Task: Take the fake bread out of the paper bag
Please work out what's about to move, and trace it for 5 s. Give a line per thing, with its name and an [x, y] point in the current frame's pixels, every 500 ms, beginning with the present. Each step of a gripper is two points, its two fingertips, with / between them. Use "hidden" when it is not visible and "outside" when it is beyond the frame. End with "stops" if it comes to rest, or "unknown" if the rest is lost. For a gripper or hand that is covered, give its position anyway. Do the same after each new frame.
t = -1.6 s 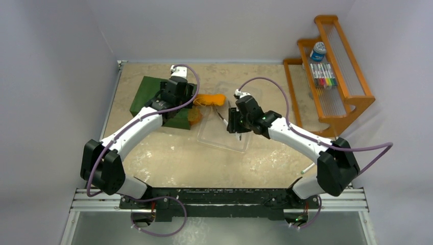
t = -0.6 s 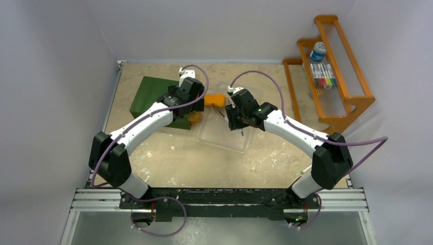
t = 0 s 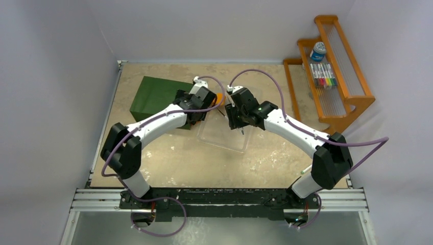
left gripper: [179, 96]/[202, 116] [180, 103]/[201, 121] [181, 108]/[199, 126] [175, 108]/[194, 123] [170, 108]/[190, 120] stops

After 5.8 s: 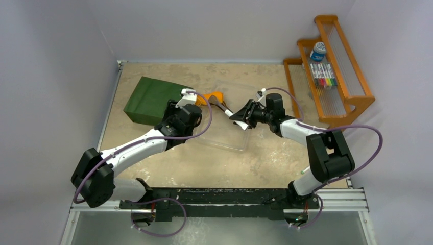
white-handled tongs: [229, 113] [228, 111] [227, 109] [225, 110] [226, 110] [230, 106] [233, 100] [235, 100] [244, 115] [240, 124] [238, 120]
left gripper: [169, 108]/[189, 120] [169, 107]/[189, 120] [169, 107]/[189, 120] [169, 106]/[190, 120] [170, 105]/[191, 119] [172, 104]/[195, 118] [171, 102]/[194, 116] [168, 100]/[193, 112] [166, 99]/[192, 109] [164, 98]/[191, 108] [162, 100]/[190, 108]
right gripper: [230, 120]/[238, 115] [229, 117]/[237, 112] [228, 116]/[236, 112] [227, 116]/[235, 112] [228, 115]/[235, 112] [229, 110]/[236, 107] [233, 106]/[240, 103] [237, 106]/[244, 103] [244, 122]/[251, 118] [237, 135]/[245, 132] [234, 130]/[242, 129]

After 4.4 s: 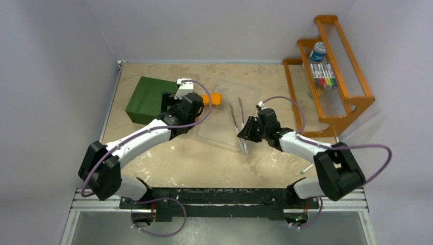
white-handled tongs: [240, 125] [237, 119] [240, 122] [236, 115] [235, 118] [238, 120] stops
left gripper: [164, 98]/[191, 108] [162, 100]/[190, 108] [161, 101]/[190, 107] [160, 101]/[189, 106] [160, 101]/[189, 106] [160, 100]/[190, 103] [156, 96]/[188, 90] [148, 98]/[180, 87] [146, 99]/[175, 87] stops
right gripper: [237, 136]/[246, 133] [234, 130]/[242, 129] [237, 129]/[243, 129] [234, 121]/[240, 120] [231, 124]/[239, 123] [223, 123]/[242, 121] [224, 108]/[244, 108] [229, 123]/[249, 122] [229, 128]/[248, 126] [230, 130]/[246, 129] [233, 130]/[244, 128]

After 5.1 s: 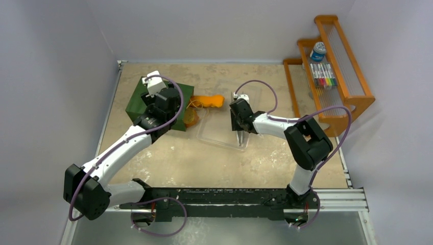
long orange bread: [205, 102] [205, 102] [204, 103] [204, 103] [204, 103] [204, 102] [204, 101] [203, 100] [203, 98] [205, 96] [207, 92]
white-handled tongs: [238, 120] [237, 117] [237, 121] [240, 124] [237, 123] [235, 120] [233, 116] [230, 114] [230, 112] [231, 109] [234, 107]
right gripper: [233, 129]/[244, 128] [235, 125]/[244, 123] [237, 128]/[245, 122] [240, 131]/[247, 125] [237, 130]/[244, 124] [234, 127]/[241, 121] [232, 123]/[238, 117] [230, 121]/[236, 114] [230, 118]/[235, 112] [232, 116]/[237, 111] [235, 115]/[240, 110]

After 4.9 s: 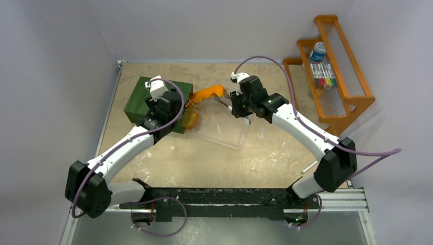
long orange bread: [206, 93] [215, 89] [227, 91] [233, 93] stops
white-handled tongs: [233, 107] [240, 106] [249, 112] [253, 114] [254, 114] [254, 115] [250, 118] [233, 126] [221, 132] [220, 133] [218, 135]
right gripper: [234, 115]/[239, 110] [242, 115]/[247, 111] [248, 121]/[254, 117] [252, 122]/[258, 119] [249, 122]/[260, 120] [250, 122]/[261, 120] [247, 125]/[257, 122] [233, 132]/[240, 127] [220, 138]/[226, 131] [215, 139]/[221, 133] [213, 140]/[220, 134]

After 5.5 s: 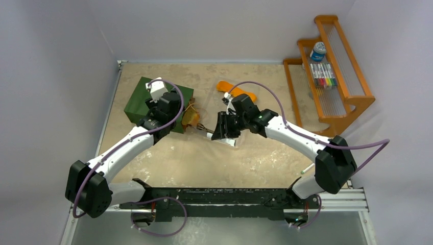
round bread slice: [191, 118] [191, 118] [191, 116] [191, 114] [191, 112] [190, 111] [192, 106] [208, 104] [219, 103] [219, 99] [221, 99]
white-handled tongs: [216, 135] [213, 132] [211, 127] [212, 126] [210, 125] [211, 124] [217, 122] [231, 122] [237, 120] [237, 116] [237, 115]
left gripper: [150, 105]/[171, 94] [150, 105]/[171, 94] [151, 105]/[172, 94] [151, 105]/[172, 94] [151, 105]/[172, 94] [151, 105]/[172, 94] [151, 105]/[172, 94] [151, 105]/[172, 94] [150, 104]/[177, 94] [159, 97]/[190, 97] [169, 102]/[194, 115]
right gripper: [212, 139]/[219, 133] [212, 136]/[219, 130] [211, 132]/[217, 126] [212, 130]/[218, 124] [210, 129]/[216, 123] [211, 128]/[216, 124] [217, 127]/[221, 122] [231, 126]/[235, 122] [237, 125]/[242, 121] [237, 120]/[242, 116] [237, 119]/[243, 114]

